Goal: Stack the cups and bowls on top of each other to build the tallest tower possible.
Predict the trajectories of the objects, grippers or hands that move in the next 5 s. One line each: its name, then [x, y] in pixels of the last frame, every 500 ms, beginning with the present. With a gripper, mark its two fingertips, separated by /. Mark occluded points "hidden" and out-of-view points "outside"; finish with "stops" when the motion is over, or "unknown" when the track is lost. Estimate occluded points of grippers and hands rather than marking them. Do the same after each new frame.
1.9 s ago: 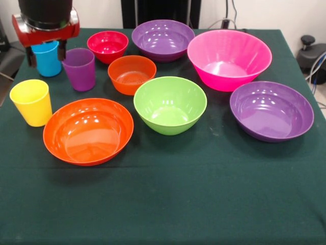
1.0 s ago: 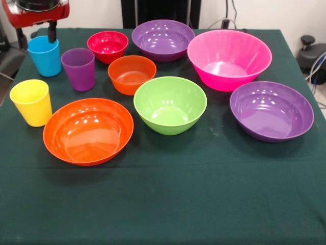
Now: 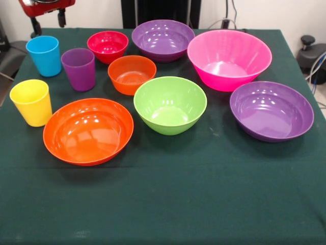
red robot gripper: [39, 35]/[63, 27] [47, 35]/[69, 28] [52, 36]/[74, 29] [58, 39]/[79, 31] [64, 45]/[84, 36] [67, 52]/[88, 43] [67, 56]/[88, 48] [67, 61]/[88, 52] [67, 60]/[88, 52] [68, 59]/[89, 50] [76, 61]/[96, 52]

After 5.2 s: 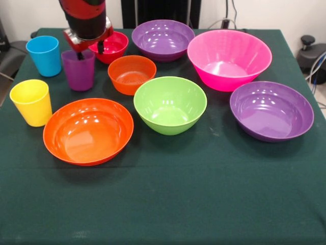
purple cup: [79, 70] [81, 67] [78, 65] [74, 65] [74, 56] [85, 36] [108, 28] [115, 21] [121, 17] [129, 19] [142, 28]
red robot gripper: [81, 63]/[101, 54] [85, 63]/[103, 54] [85, 62]/[99, 55] [83, 58]/[92, 55] [80, 44]/[87, 43] [91, 25]/[98, 23] [114, 17]/[120, 15] [122, 8]/[128, 7] [129, 3]/[135, 2] [137, 4]/[143, 3] [149, 14]/[156, 14]

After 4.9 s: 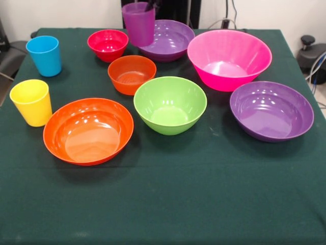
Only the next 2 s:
purple cup: [139, 24] [156, 42] [168, 59] [174, 67] [175, 68]
small orange bowl: [132, 75] [132, 75] [143, 64] [152, 64] [152, 62]
large pink bowl: [229, 60] [229, 60] [229, 60] [235, 60] [237, 60]
red robot gripper: [146, 11]/[152, 10] [162, 30]/[169, 29] [173, 48]/[180, 47] [181, 58]/[188, 57] [183, 59]/[190, 58]

